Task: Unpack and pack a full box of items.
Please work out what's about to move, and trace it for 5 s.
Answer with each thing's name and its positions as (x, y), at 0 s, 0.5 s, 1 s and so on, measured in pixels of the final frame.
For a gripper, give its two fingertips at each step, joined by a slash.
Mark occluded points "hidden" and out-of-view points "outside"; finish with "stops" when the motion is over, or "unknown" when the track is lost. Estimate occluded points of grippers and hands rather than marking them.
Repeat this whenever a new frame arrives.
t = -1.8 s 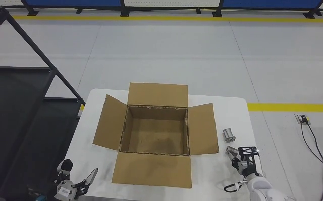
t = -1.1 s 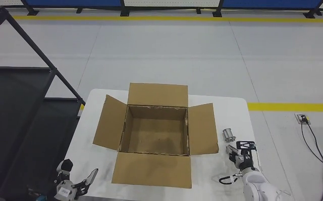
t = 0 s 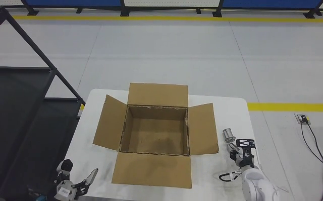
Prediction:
small metal cylinder: (233, 148) (234, 147) (231, 150) (229, 154) (230, 152) (234, 150) (235, 149) (237, 149) (240, 145) stops
robot's right gripper: (226, 146)/(248, 147) (231, 145)/(253, 147) (232, 146)/(254, 148) (226, 157)/(251, 155) (221, 153)/(246, 151) (227, 147)/(246, 147) (230, 144)/(250, 147) (233, 149)/(244, 149) (237, 142)/(245, 143) stops

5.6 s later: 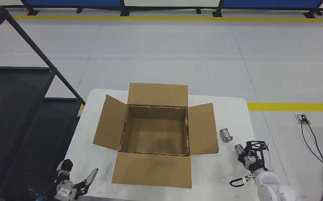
robot's right gripper: (237, 148)/(244, 148) (239, 148)/(247, 147) (238, 150)/(247, 149) (235, 150)/(243, 148) (233, 150)/(241, 148) (229, 150)/(243, 146) (239, 146)/(252, 144) (242, 145)/(243, 145) (222, 147)/(245, 140) (222, 149)/(240, 139) (231, 151)/(249, 145)

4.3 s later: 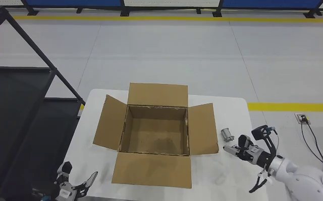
small metal cylinder: (235, 149) (235, 149) (235, 149) (235, 149) (236, 148) (238, 140) (240, 133) (221, 131) (196, 130) (175, 130) (162, 133)
robot's left gripper: (64, 162)/(98, 174) (65, 162)/(99, 174) (71, 161)/(105, 174) (69, 163)/(104, 175) (70, 163)/(105, 176) (70, 163)/(104, 176) (65, 165)/(100, 177) (64, 171)/(98, 185) stops
robot's right gripper: (223, 148)/(241, 138) (226, 150)/(244, 141) (222, 152)/(239, 145) (225, 153)/(245, 146) (224, 148)/(248, 148) (233, 147)/(239, 147) (246, 130)/(250, 130) (203, 128)/(208, 126) (193, 128)/(198, 125) (157, 128)/(162, 123) (144, 131)/(147, 127)

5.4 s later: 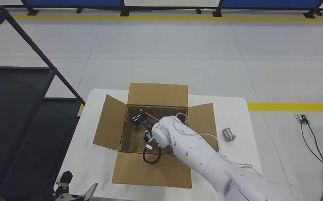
large flanged metal cylinder: (229, 135) (229, 135) (228, 135) (228, 135) (228, 135) (228, 135) (229, 132) (234, 123) (229, 117) (220, 125) (217, 146)
robot's right gripper: (144, 137)/(151, 132) (137, 139)/(157, 124) (129, 134)/(147, 117) (160, 116)/(189, 102) (226, 122)/(257, 124) (221, 133)/(247, 133) (222, 136)/(239, 136) (233, 130)/(240, 131) (234, 115)/(234, 115) (200, 115)/(201, 115) (205, 109)/(205, 109)

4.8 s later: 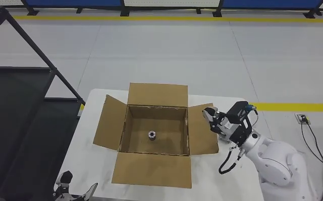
large flanged metal cylinder: (224, 139) (206, 157) (196, 164) (198, 168) (209, 171) (213, 172) (206, 170) (199, 168) (195, 166) (193, 164) (192, 163)
robot's right gripper: (202, 110)/(202, 110) (213, 131)/(215, 129) (223, 174)/(241, 152) (213, 179)/(229, 156) (212, 186)/(225, 160) (216, 184)/(232, 163) (210, 187)/(227, 164) (205, 183)/(218, 159) (203, 183)/(214, 157) (200, 181)/(211, 155) (194, 176)/(206, 154)

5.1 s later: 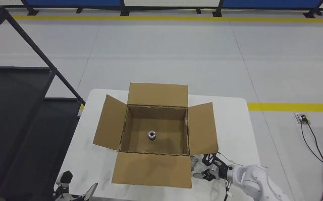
large flanged metal cylinder: (192, 163) (193, 160) (192, 160) (194, 157) (196, 155) (209, 150) (236, 143) (205, 135) (163, 124) (167, 122) (172, 121)
robot's right gripper: (193, 177)/(205, 154) (190, 170)/(198, 156) (188, 175)/(200, 153) (182, 172)/(199, 151) (183, 166)/(196, 150) (203, 158)/(213, 150) (231, 144)/(243, 137) (166, 156)/(178, 139) (154, 130)/(164, 118) (159, 134)/(168, 123) (153, 139)/(174, 118)

